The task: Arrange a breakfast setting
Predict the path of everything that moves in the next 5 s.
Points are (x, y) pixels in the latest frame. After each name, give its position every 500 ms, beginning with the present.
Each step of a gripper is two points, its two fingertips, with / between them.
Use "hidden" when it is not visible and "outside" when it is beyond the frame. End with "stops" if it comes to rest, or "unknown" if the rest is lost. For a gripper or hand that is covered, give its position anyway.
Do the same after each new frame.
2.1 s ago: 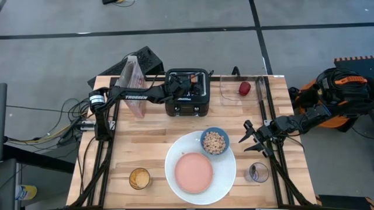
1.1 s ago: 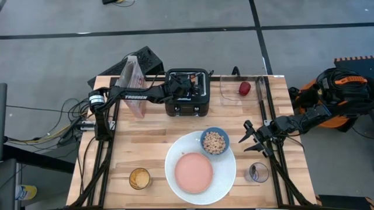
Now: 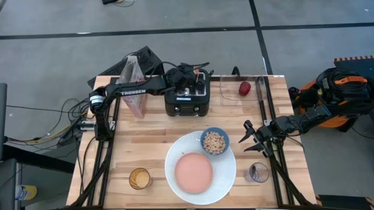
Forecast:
bagel half: (196, 76) (197, 77) (195, 90) (186, 119) (183, 147) (185, 160) (186, 163) (187, 165) stops
robot's left gripper: (196, 75)/(196, 75) (195, 78)/(195, 78) (195, 94)/(195, 94) (188, 124)/(188, 124) (184, 156)/(184, 156) (186, 168)/(186, 168) (187, 170)/(187, 170) (187, 170)/(187, 170) (187, 170)/(188, 173) (187, 170)/(187, 177) (171, 157)/(170, 165)

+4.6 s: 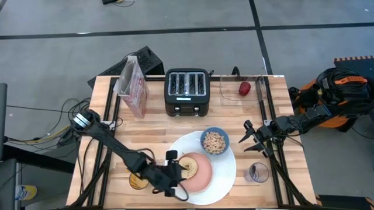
robot's left gripper: (187, 170)/(187, 178) (166, 152)/(164, 161) (145, 140)/(142, 147) (142, 143)/(140, 150) (145, 147)/(142, 153) (141, 143)/(137, 150) stops
robot's right gripper: (245, 151)/(239, 143) (245, 151)/(239, 143) (245, 151)/(239, 143) (245, 151)/(239, 143) (245, 151)/(239, 143) (245, 151)/(239, 143) (244, 150)/(239, 142) (248, 112)/(247, 105) (254, 85)/(259, 80) (244, 70)/(253, 68) (234, 70)/(244, 71)

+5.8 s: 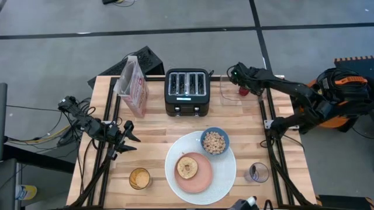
red apple: (245, 88) (245, 88) (245, 89) (245, 89) (244, 89) (243, 88) (236, 83) (222, 91) (208, 122) (200, 151) (199, 162)
robot's right gripper: (236, 82)/(248, 89) (236, 90)/(248, 94) (240, 87)/(252, 93) (239, 88)/(250, 94) (241, 88)/(250, 93) (239, 87)/(247, 92) (232, 80)/(240, 83) (216, 88)/(223, 87) (205, 128)/(208, 119) (201, 164)/(201, 150) (196, 180)/(196, 166)

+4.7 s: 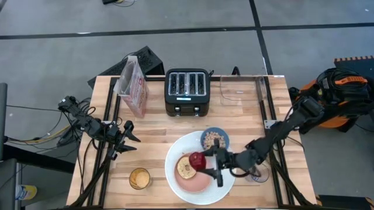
red apple: (198, 161) (200, 163) (203, 165) (200, 162) (199, 172) (203, 167) (203, 170) (203, 174) stops
robot's right gripper: (197, 170)/(197, 156) (198, 180)/(200, 167) (201, 175)/(204, 162) (198, 169)/(200, 156) (201, 179)/(197, 166) (205, 176)/(201, 163) (205, 179)/(201, 166) (205, 180)/(201, 166) (204, 180)/(200, 165) (206, 175)/(203, 160) (216, 168)/(217, 158)

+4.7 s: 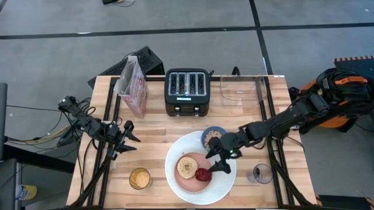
metal spoon: (258, 173) (258, 173) (258, 173) (258, 173) (258, 173) (258, 173) (258, 173) (259, 174) (262, 173) (268, 165) (267, 149)
robot's right gripper: (208, 172)/(206, 159) (224, 164)/(228, 158) (248, 161)/(254, 157) (256, 168)/(266, 166) (251, 173)/(264, 171) (252, 173)/(261, 172) (255, 173)/(260, 172) (260, 172)/(261, 172) (264, 170)/(265, 170) (275, 164)/(276, 164) (271, 145)/(272, 145)

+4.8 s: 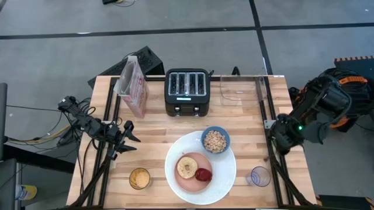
metal spoon: (272, 155) (261, 140) (245, 140) (236, 147) (233, 153) (227, 159) (226, 164) stops
robot's right gripper: (278, 152)/(279, 152) (259, 142)/(260, 142) (245, 146)/(246, 146) (236, 154)/(236, 153) (232, 163)/(232, 163) (227, 169)/(228, 168) (227, 171)/(228, 170) (226, 172)/(229, 169) (231, 169)/(236, 165) (231, 144)/(234, 139) (233, 151)/(237, 146)

